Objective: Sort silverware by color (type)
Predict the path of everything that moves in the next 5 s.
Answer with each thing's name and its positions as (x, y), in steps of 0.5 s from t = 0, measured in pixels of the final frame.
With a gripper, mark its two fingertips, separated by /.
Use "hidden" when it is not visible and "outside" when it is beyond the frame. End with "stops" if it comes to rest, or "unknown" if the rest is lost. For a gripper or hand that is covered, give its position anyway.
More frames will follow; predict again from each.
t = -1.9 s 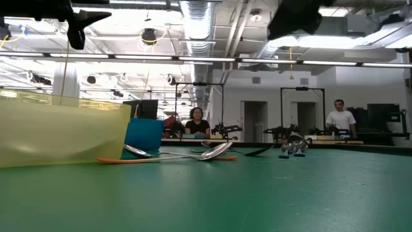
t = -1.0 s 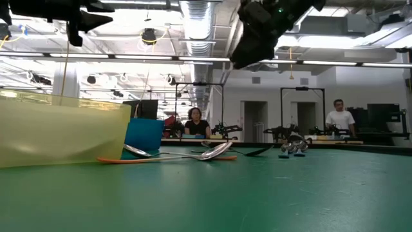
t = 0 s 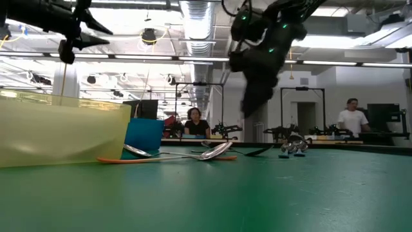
robot's left gripper: (110, 43)/(113, 36) (109, 55)/(113, 49) (121, 37)/(122, 29) (121, 33)/(122, 25) (121, 35)/(122, 27) (121, 36)/(122, 28) stops
robot's right gripper: (243, 111)/(246, 117) (213, 95)/(213, 100) (193, 82)/(191, 87) (164, 82)/(166, 84) (184, 110)/(179, 109) (173, 127)/(171, 124) (176, 156)/(173, 150) (180, 159)/(177, 153) (180, 158)/(176, 152) (169, 147)/(171, 144) (170, 147)/(173, 144)

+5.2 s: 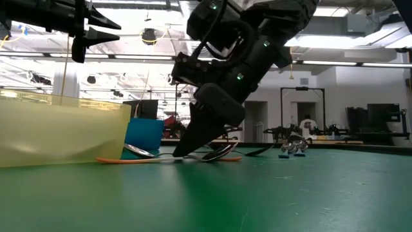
orange-handled spoon: (183, 155) (182, 155) (184, 152) (150, 103) (115, 54) (75, 14) (24, 19) (28, 36) (27, 50) (32, 90) (55, 152)
robot's right gripper: (176, 157)/(179, 153) (177, 157)/(179, 155) (182, 154)/(182, 154) (172, 140)/(172, 140) (143, 96)/(143, 97) (72, 3)/(73, 3) outside (20, 22)/(21, 22) (15, 36)/(15, 36) (25, 68)/(26, 69) (30, 67)/(39, 75)

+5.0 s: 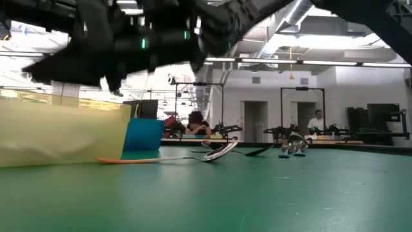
robot's left gripper: (120, 39)/(121, 31) (120, 39)/(121, 32) (118, 44)/(120, 38) (122, 32)/(122, 24) outside outside outside (104, 12)/(102, 3) (105, 14)/(103, 5) stops
robot's right gripper: (30, 67)/(39, 75) (159, 25)/(160, 30) outside/(240, 0) (284, 39)/(286, 46) (209, 48)/(214, 52) (218, 103)/(227, 102) (222, 122)/(230, 120) (223, 134)/(230, 132) (221, 153)/(228, 149) (228, 159)/(231, 157) (228, 156)/(229, 156)

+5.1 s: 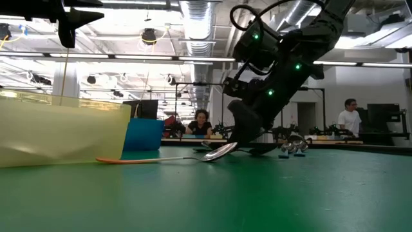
black spoon: (236, 150) (228, 115) (198, 104) (167, 93) (137, 82) (137, 108) hidden hidden hidden hidden hidden
robot's left gripper: (105, 16)/(104, 7) (105, 16)/(104, 7) (105, 17)/(104, 8) (105, 17)/(104, 8) (105, 18)/(104, 9) (105, 18)/(104, 9) (105, 19)/(104, 10) (105, 20)/(104, 12) (105, 21)/(104, 12) (104, 25)/(105, 17) (104, 25)/(105, 17)
robot's right gripper: (228, 153)/(228, 153) (216, 118)/(217, 118) (170, 65)/(171, 65) (133, 67)/(134, 67) (130, 79)/(131, 79) (126, 98)/(126, 99) (125, 114)/(126, 114) (129, 116)/(130, 116) (130, 117)/(130, 117) (131, 119)/(132, 119) (126, 130)/(128, 130)

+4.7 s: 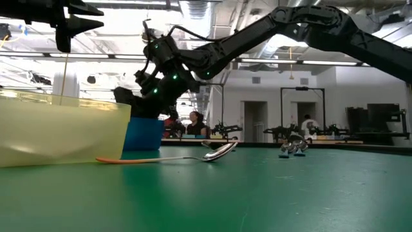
robot's left gripper: (104, 25)/(105, 17) (105, 25)/(105, 17) (105, 25)/(105, 17) (104, 17)/(104, 8) (104, 14)/(104, 5) (104, 14)/(104, 5) (105, 21)/(104, 12) (105, 23)/(105, 14) (105, 23)/(105, 14) (105, 25)/(105, 17) (104, 27)/(105, 19)
robot's right gripper: (129, 126)/(130, 126) (124, 130)/(128, 130) (121, 121)/(131, 122) (149, 74)/(157, 75) (236, 37)/(241, 38) (286, 35)/(291, 36) (276, 91)/(285, 94) (268, 140)/(278, 140) (275, 131)/(286, 132) (239, 132)/(250, 135) (221, 113)/(228, 114)

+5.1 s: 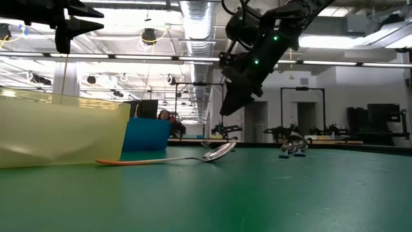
black spoon: (221, 147) (221, 147) (221, 147) (221, 147) (221, 147) (221, 147) (221, 147) (222, 147) (214, 133) (193, 99) (171, 64)
dark-handled silver spoon: (214, 146) (214, 146) (214, 146) (214, 146) (214, 146) (214, 146) (214, 146) (215, 146) (213, 146) (206, 146) (199, 146)
robot's left gripper: (104, 27)/(105, 19) (104, 31)/(105, 24) (104, 33)/(105, 25) (104, 33)/(105, 25) (104, 33)/(105, 25) (104, 34)/(105, 27) (104, 35)/(105, 28) (103, 36)/(105, 29) (103, 36)/(105, 29) (103, 41)/(104, 34) (103, 40)/(104, 33)
robot's right gripper: (221, 115)/(226, 115) (216, 133)/(218, 132) (213, 130)/(214, 127) (217, 129)/(225, 127) (220, 136)/(227, 135) (211, 132)/(213, 129) (214, 154)/(216, 148) (219, 153)/(221, 151) (217, 146)/(218, 145) (183, 98)/(184, 97) (165, 54)/(165, 54)

